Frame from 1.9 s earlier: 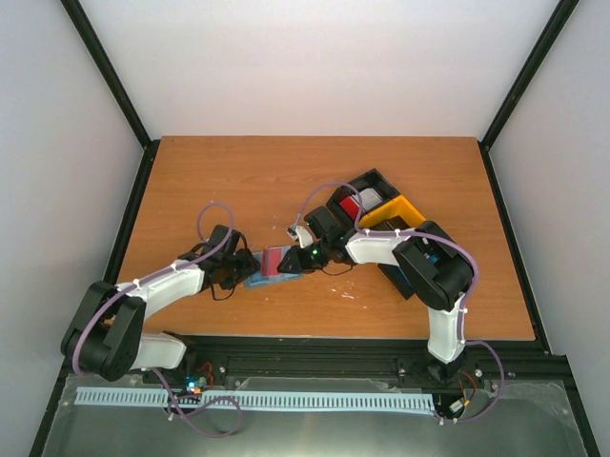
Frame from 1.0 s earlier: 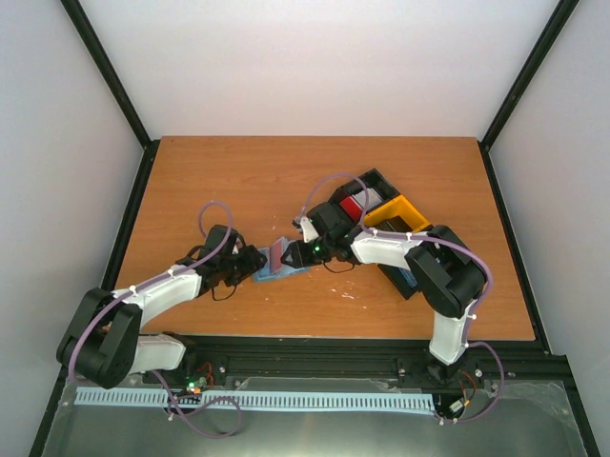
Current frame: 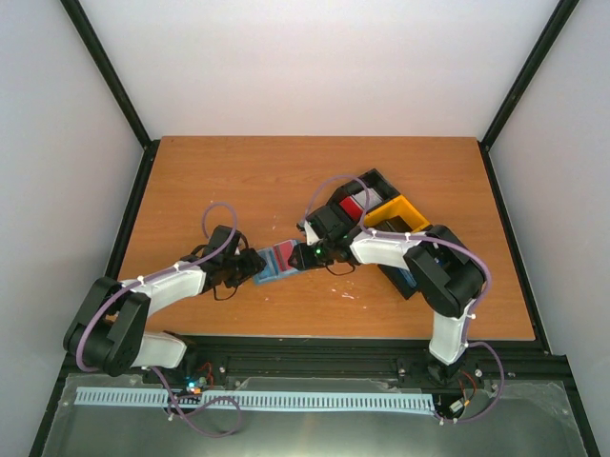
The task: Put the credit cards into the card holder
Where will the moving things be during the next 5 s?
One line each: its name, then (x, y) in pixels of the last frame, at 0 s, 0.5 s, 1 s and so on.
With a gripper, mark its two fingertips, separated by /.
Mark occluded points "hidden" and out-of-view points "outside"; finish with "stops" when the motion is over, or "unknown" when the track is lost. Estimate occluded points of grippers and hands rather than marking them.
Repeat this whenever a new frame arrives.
robot's left gripper: (250, 272)/(265, 262) (250, 272)/(265, 263) (251, 271)/(265, 263) (253, 270)/(266, 262) (250, 269)/(264, 261) (246, 271)/(260, 263) (235, 265)/(250, 256) (239, 250)/(256, 241) (251, 237)/(271, 231) (256, 237)/(276, 232) (256, 237)/(276, 232)
robot's right gripper: (289, 263)/(299, 261) (282, 263)/(291, 262) (277, 265)/(284, 264) (276, 264)/(280, 264) (289, 258)/(290, 258) (278, 258)/(285, 256) (266, 260)/(274, 258) (279, 234)/(288, 232) (345, 181)/(356, 181) (348, 200)/(357, 198) (348, 205)/(356, 203)

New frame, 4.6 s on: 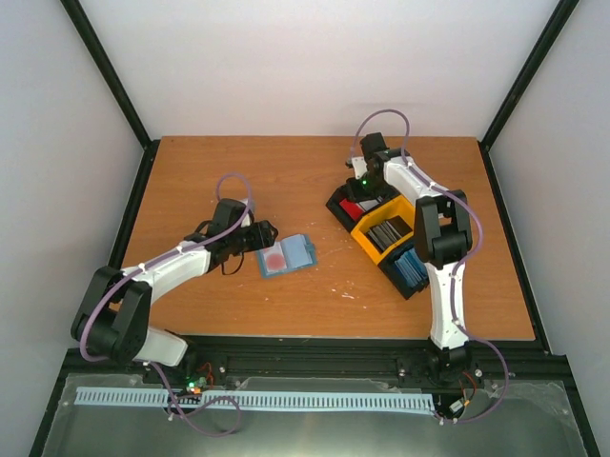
red credit card: (351, 207) (349, 208) (347, 209) (345, 209) (344, 209) (343, 209) (346, 206) (350, 199) (352, 196) (356, 192) (355, 190)
robot's left gripper: (256, 237)/(276, 232) (256, 237)/(276, 232) (255, 237)/(276, 232) (255, 238)/(275, 232) (255, 237)/(275, 231) (254, 236)/(274, 231) (254, 236)/(275, 230) (274, 216)/(294, 213) (318, 207)/(335, 204) (332, 197)/(346, 192) (336, 195)/(349, 189)
robot's right gripper: (348, 201)/(356, 199) (348, 205)/(354, 203) (345, 204)/(349, 204) (339, 204)/(344, 203) (340, 211)/(346, 210) (340, 214)/(344, 213) (347, 206)/(347, 205) (353, 197)/(354, 197) (355, 194)/(356, 194) (360, 191)/(360, 191) (359, 188)/(360, 188)

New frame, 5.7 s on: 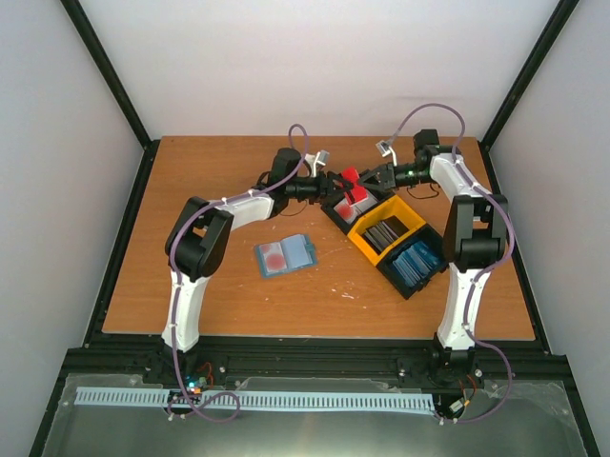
red credit card: (354, 186) (351, 181) (340, 159) (341, 159) (341, 162) (340, 161) (342, 161) (347, 160) (352, 166) (348, 183) (334, 193)
red credit card: hidden hidden (340, 159) (342, 159) (342, 162) (341, 161) (343, 161) (348, 160) (358, 161) (365, 167) (361, 176)
robot's left gripper: (346, 192)/(352, 187) (347, 181)/(347, 181) (336, 159)/(336, 159) (338, 160)/(338, 160) (338, 163)/(339, 163) (338, 163)/(338, 163) (340, 162)/(341, 162) (345, 162)/(345, 162) (352, 175)/(353, 174) (350, 181)/(350, 181) (332, 189)/(332, 189)
robot's right gripper: (359, 183)/(359, 183) (359, 183)/(360, 184) (359, 181)/(360, 181) (355, 180)/(356, 179) (354, 179)/(355, 178) (354, 177)/(355, 177) (354, 172)/(354, 173) (354, 169)/(354, 169) (367, 169)/(366, 169) (370, 183)/(370, 183) (367, 180)/(367, 180)

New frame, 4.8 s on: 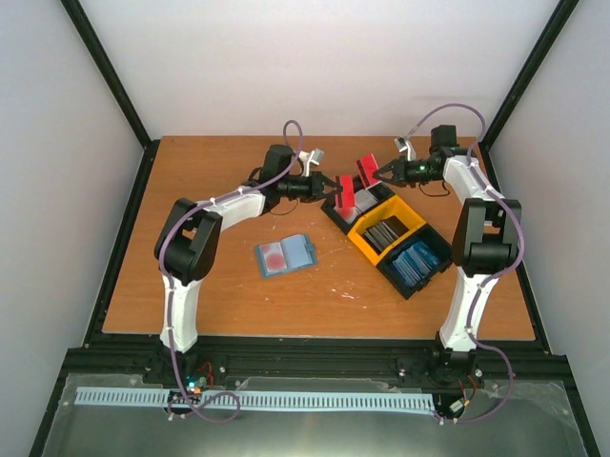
red credit card: (345, 192) (322, 194) (312, 202) (309, 198) (304, 210) (300, 216) (299, 223) (299, 247) (293, 250) stops
red credit card: (369, 170) (353, 183) (357, 197) (348, 209) (347, 211) hidden hidden (347, 209) hidden hidden hidden
robot's left gripper: (342, 190)/(342, 190) (316, 193)/(316, 193) (308, 201)/(308, 201) (305, 197)/(305, 197) (300, 209)/(300, 209) (295, 214)/(295, 214) (283, 212)/(294, 211) (252, 262)/(269, 253) (257, 263)/(265, 258) stops
robot's right gripper: (373, 176)/(374, 177) (358, 189)/(358, 189) (362, 203)/(362, 203) (347, 208)/(357, 207) (326, 196)/(339, 193) (301, 217)/(304, 215) (304, 217)/(304, 217) (297, 248)/(298, 248) stops

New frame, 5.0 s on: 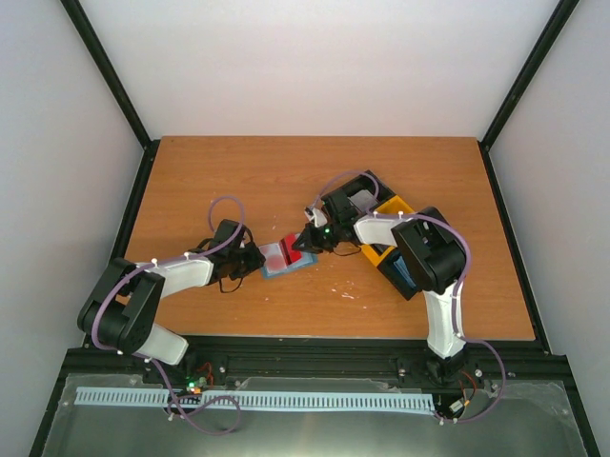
red credit card: (292, 248) (289, 251) (279, 255) (276, 255) (274, 255) (274, 255) (273, 256) (271, 257) (271, 257) (273, 256) (276, 255)
robot's left gripper: (258, 262)/(264, 259) (260, 261)/(266, 258) (260, 261)/(266, 258) (260, 262)/(266, 258) (258, 264)/(265, 260) (256, 266)/(263, 262) (256, 266)/(261, 263) (256, 266)/(262, 262) (250, 266)/(263, 258) (252, 264)/(269, 250) (259, 262)/(274, 248)
robot's right gripper: (293, 248)/(293, 248) (289, 251)/(289, 251) (280, 256)/(281, 256) (282, 255)/(284, 255) (277, 253)/(278, 253) (276, 248)/(282, 248) (277, 250)/(282, 250) (272, 252)/(276, 252) (273, 246)/(280, 245) (299, 235)/(311, 232) (311, 242)/(319, 239)

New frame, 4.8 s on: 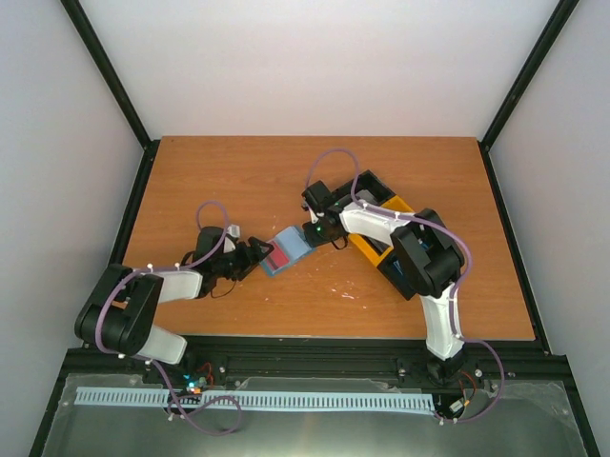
blue card holder: (287, 250) (288, 249) (289, 248) (287, 248) (285, 245) (282, 241) (283, 238) (285, 237) (285, 237) (291, 232) (293, 230)
robot's left gripper: (258, 263)/(273, 248) (260, 259)/(276, 247) (271, 248)/(283, 238) (280, 253)/(288, 244) (271, 245)/(282, 236) (266, 246)/(279, 238) (264, 244)/(277, 236) (264, 243)/(277, 236) (267, 241)/(278, 235) (273, 236)/(287, 230) (275, 235)/(292, 229)
robot's right gripper: (311, 240)/(319, 237) (307, 245)/(313, 243) (301, 251)/(305, 250) (298, 253)/(302, 251) (299, 246)/(304, 243) (292, 243)/(297, 239) (296, 232)/(296, 232) (300, 229)/(304, 230) (295, 226)/(305, 226) (303, 226)/(315, 225) (311, 219)/(322, 217)

